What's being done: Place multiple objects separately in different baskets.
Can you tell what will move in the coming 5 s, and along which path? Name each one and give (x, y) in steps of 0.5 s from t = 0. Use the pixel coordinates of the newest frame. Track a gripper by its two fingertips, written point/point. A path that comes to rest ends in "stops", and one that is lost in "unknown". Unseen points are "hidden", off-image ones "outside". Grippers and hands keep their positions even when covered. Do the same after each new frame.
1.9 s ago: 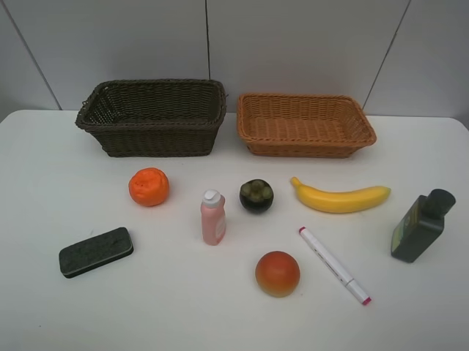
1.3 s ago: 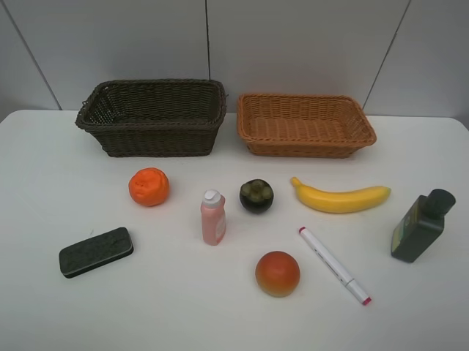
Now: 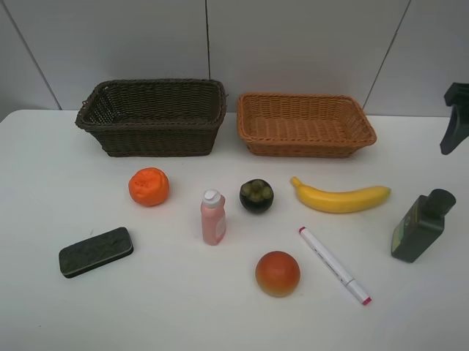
dark green bottle: (421, 227) (421, 227) (421, 227) (421, 227) (421, 227) (412, 210) (375, 125) (337, 41) (258, 37) (216, 68) (187, 95)
black robot gripper: (443, 154)/(468, 168) (417, 201)/(468, 217) (406, 211)/(463, 227) (393, 220)/(449, 236) (393, 221)/(445, 236) (398, 211)/(424, 217) (361, 127)/(384, 133) (325, 43)/(344, 48) (245, 42)/(256, 34) (202, 76)/(211, 64) (173, 105)/(180, 93)

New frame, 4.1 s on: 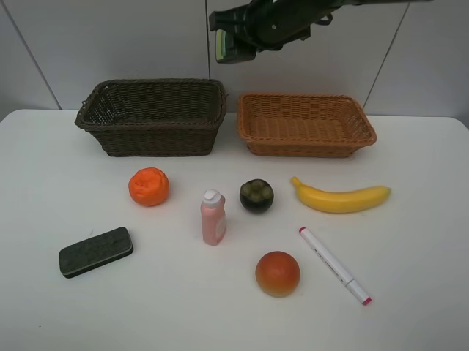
dark green bottle: (242, 43) (211, 72) (187, 96) (187, 104) (191, 114) (193, 119) stops
black robot gripper: (229, 50)/(238, 38) (197, 81)/(205, 69) (173, 107)/(180, 94) (172, 115)/(180, 102) (175, 122)/(182, 104) (191, 67)/(183, 57) (254, 83)/(256, 69) (300, 146)/(304, 132) (337, 194)/(344, 180) (332, 209)/(343, 193) (324, 218)/(338, 199)

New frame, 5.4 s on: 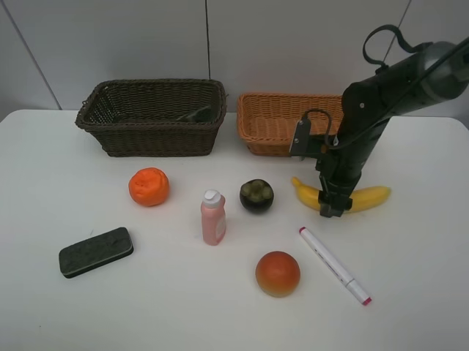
yellow banana: (340, 200) (345, 198) (355, 185) (362, 117) (324, 110) (303, 112) (300, 120) (295, 132) stops
black robot gripper: (328, 217)/(340, 197) (336, 218)/(340, 201) (341, 202)/(347, 187) (345, 135)/(351, 121) (316, 138)/(319, 121) (301, 144)/(302, 126) (300, 147)/(298, 131) (299, 144)/(291, 133) (308, 129)/(306, 120) (326, 112)/(339, 102) (332, 154)/(356, 137)

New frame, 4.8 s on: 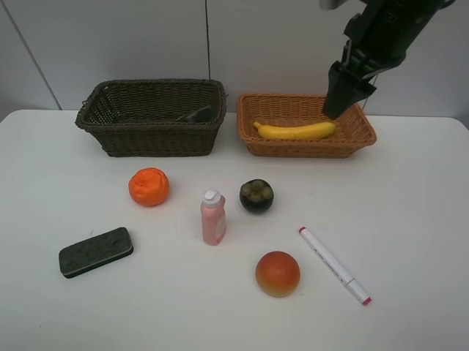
white marker with pink ends: (335, 265) (335, 265) (335, 265) (335, 265) (335, 265) (335, 265) (335, 266) (338, 262) (330, 214) (292, 96) (226, 82)
black robot gripper: (330, 119)/(347, 105) (335, 205)/(367, 184) (328, 235)/(356, 217) (321, 265)/(345, 250) (314, 273)/(337, 258) (314, 271)/(337, 257) (319, 269)/(335, 258) (326, 264)/(334, 257) (319, 217)/(327, 209) (282, 100)/(289, 91) (215, 94)/(221, 85)

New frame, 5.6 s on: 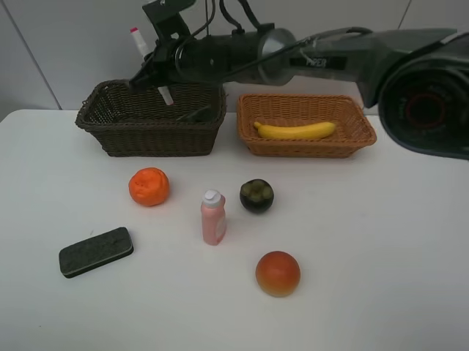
white marker with pink ends: (152, 67) (151, 89) (150, 111) (149, 129) stops
black robot gripper: (140, 88)/(144, 79) (142, 98)/(142, 87) (144, 108)/(139, 96) (153, 113)/(146, 99) (187, 98)/(189, 82) (222, 82)/(232, 64) (284, 226)/(305, 210) (282, 273)/(308, 270) (272, 287)/(297, 285) (263, 300)/(285, 298) (261, 302)/(282, 300)

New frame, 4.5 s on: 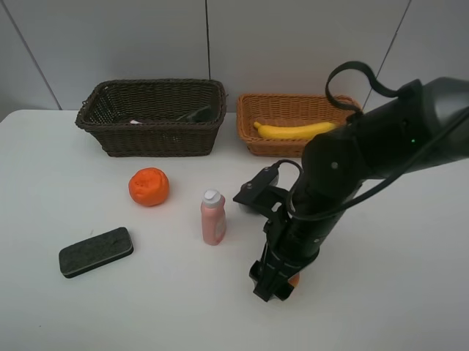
red-orange peach: (278, 273) (278, 273) (276, 278) (278, 252) (286, 198) (294, 143) (298, 111) (297, 113) (306, 114) (319, 112) (320, 113)
black robot gripper: (262, 301)/(284, 298) (261, 302)/(282, 300) (262, 303)/(286, 294) (267, 280)/(291, 269) (277, 217)/(289, 207) (287, 154)/(286, 144) (292, 116)/(283, 108) (289, 116)/(280, 107) (287, 111)/(277, 100) (290, 111)/(283, 100) (290, 131)/(293, 118)

